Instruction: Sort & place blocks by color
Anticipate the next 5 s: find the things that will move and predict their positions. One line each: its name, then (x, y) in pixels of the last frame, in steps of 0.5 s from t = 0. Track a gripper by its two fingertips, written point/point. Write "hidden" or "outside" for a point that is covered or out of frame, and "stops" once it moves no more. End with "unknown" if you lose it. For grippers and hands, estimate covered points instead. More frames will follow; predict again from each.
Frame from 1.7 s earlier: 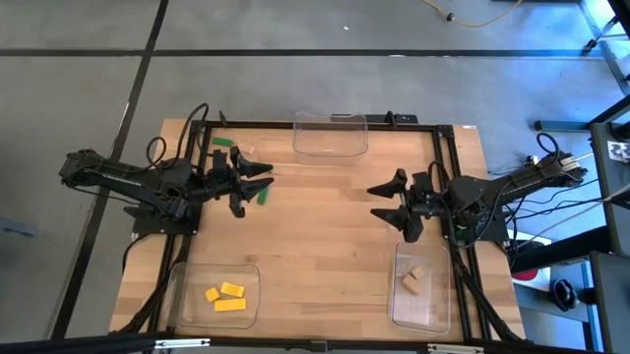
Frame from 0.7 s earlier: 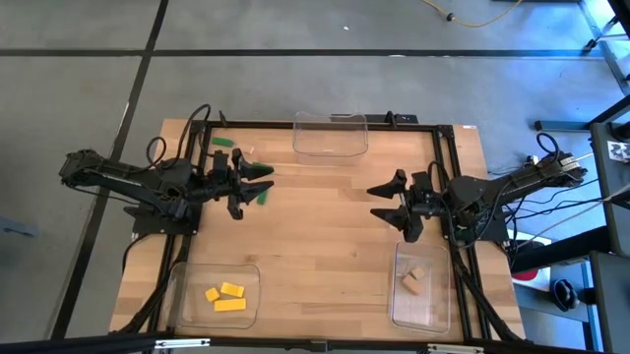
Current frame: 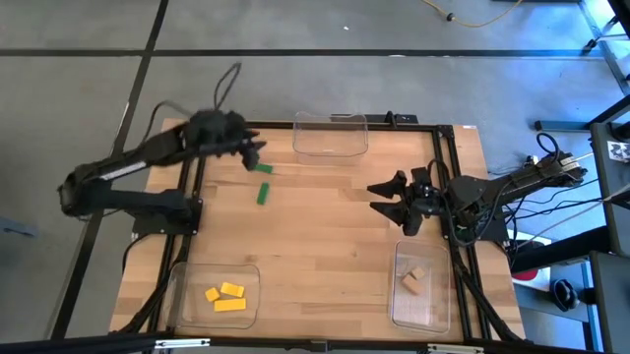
robot's left gripper: (260, 135)/(267, 143) (248, 144)/(250, 153) (252, 142)/(254, 150) (250, 140)/(250, 140) (244, 141)/(244, 141) (249, 150)/(249, 150) (266, 160)/(266, 160) (279, 173)/(279, 173) (281, 163)/(281, 163) (276, 167)/(276, 167) (289, 197)/(289, 197)

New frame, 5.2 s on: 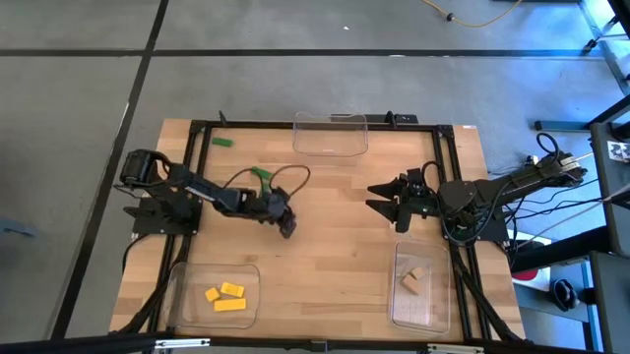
tan wooden block: hidden (285, 216) (286, 219) hidden hidden hidden hidden hidden hidden (303, 192) (296, 188)
robot's left gripper: (291, 217)/(291, 217) (293, 209)/(293, 210) (294, 206)/(299, 212) (277, 207)/(287, 212) (279, 206)/(291, 212) (279, 210)/(294, 217) (281, 213)/(294, 219) (282, 215)/(288, 218) (290, 190)/(294, 196) (306, 194)/(308, 201) (296, 187)/(298, 193)
robot's right gripper: (367, 202)/(368, 189) (367, 200)/(369, 188) (366, 202)/(369, 190) (367, 217)/(367, 203) (367, 219)/(368, 205) (367, 219)/(368, 204) (367, 219)/(368, 204) (367, 219)/(368, 204) (366, 209)/(369, 195) stops

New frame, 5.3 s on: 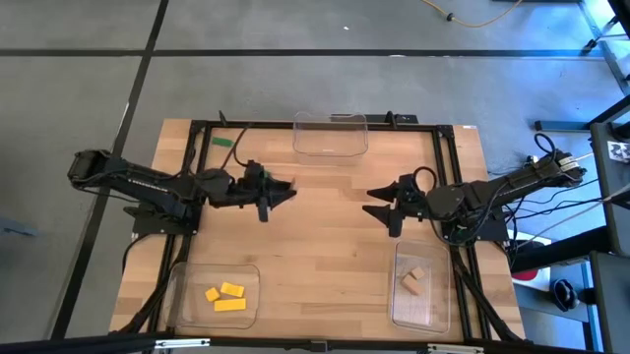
tan wooden block: (292, 186) (300, 191) (312, 197) (332, 205) (343, 208) (347, 208) (352, 208) (372, 203) (377, 202) (400, 245) (423, 289)
robot's left gripper: (296, 186)/(297, 191) (298, 188)/(299, 193) (324, 201)/(325, 208) (343, 207)/(343, 214) (343, 208)/(343, 215) (343, 208)/(343, 216) (339, 202)/(339, 214) (301, 170)/(303, 182) (276, 166)/(277, 178) (275, 162)/(277, 173) (275, 161)/(277, 172)
robot's right gripper: (363, 207)/(368, 193) (361, 206)/(365, 193) (345, 213)/(347, 195) (344, 214)/(345, 197) (345, 211)/(345, 199) (345, 211)/(345, 204) (350, 210)/(350, 203) (379, 203)/(379, 196) (382, 202)/(381, 195) (391, 231)/(390, 225) (426, 303)/(427, 296)

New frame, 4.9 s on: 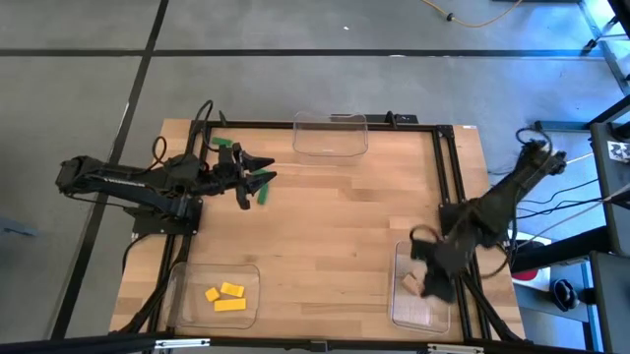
tan wooden block: (423, 289) hidden hidden hidden (414, 300) stops
robot's left gripper: (275, 161)/(277, 172) (274, 159)/(276, 171) (274, 159)/(276, 170) (274, 159)/(276, 170) (274, 159)/(276, 170) (274, 159)/(276, 170) (274, 161)/(277, 173) (275, 167)/(278, 180) (275, 166)/(278, 177) (275, 162)/(282, 171) (257, 181)/(271, 186)
robot's right gripper: (423, 294)/(423, 287) (413, 300)/(418, 293) (412, 298)/(416, 291) (418, 310)/(425, 293) (396, 256)/(399, 242) (366, 216)/(370, 203) (364, 195)/(363, 178) stops

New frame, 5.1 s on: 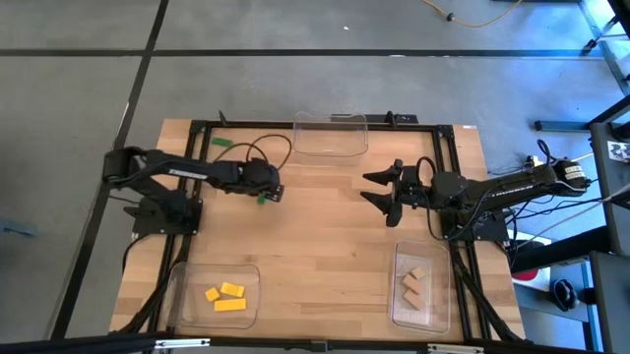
green block: (263, 193) (269, 186) (275, 178) (294, 180) (313, 183) (320, 185) (320, 191) (320, 195) (319, 186) (316, 158) (315, 142)
robot's left gripper: (259, 184)/(272, 188) (258, 195)/(269, 199) (270, 183)/(274, 185) (302, 180)/(303, 185) (315, 180)/(315, 184) (322, 183)/(322, 188) (322, 193)/(322, 198) (322, 197)/(322, 202) (322, 193)/(322, 198) (309, 150)/(311, 154) (314, 140)/(318, 143)
robot's right gripper: (361, 193)/(363, 176) (361, 193)/(363, 176) (361, 193)/(363, 176) (361, 191)/(363, 176) (351, 191)/(352, 178) (329, 200)/(329, 186) (323, 190)/(324, 177) (324, 193)/(323, 180) (324, 191)/(324, 179) (343, 178)/(345, 166) (345, 175)/(347, 164)

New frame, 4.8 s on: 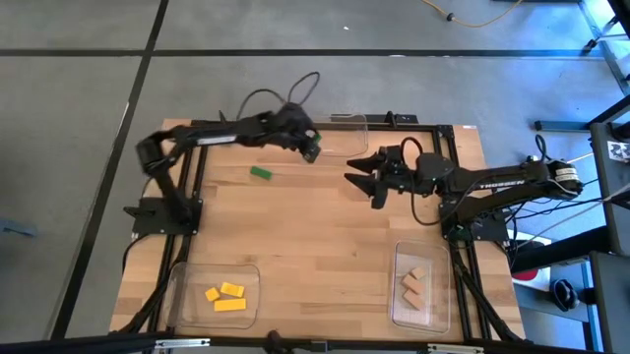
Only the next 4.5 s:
robot's left gripper: (313, 143)/(316, 146) (315, 143)/(319, 145) (311, 136)/(321, 141) (314, 114)/(323, 122) (286, 160)/(287, 173) (282, 162)/(284, 177) (265, 168)/(262, 181) (263, 170)/(259, 181) (265, 169)/(260, 179) (263, 175)/(263, 179)

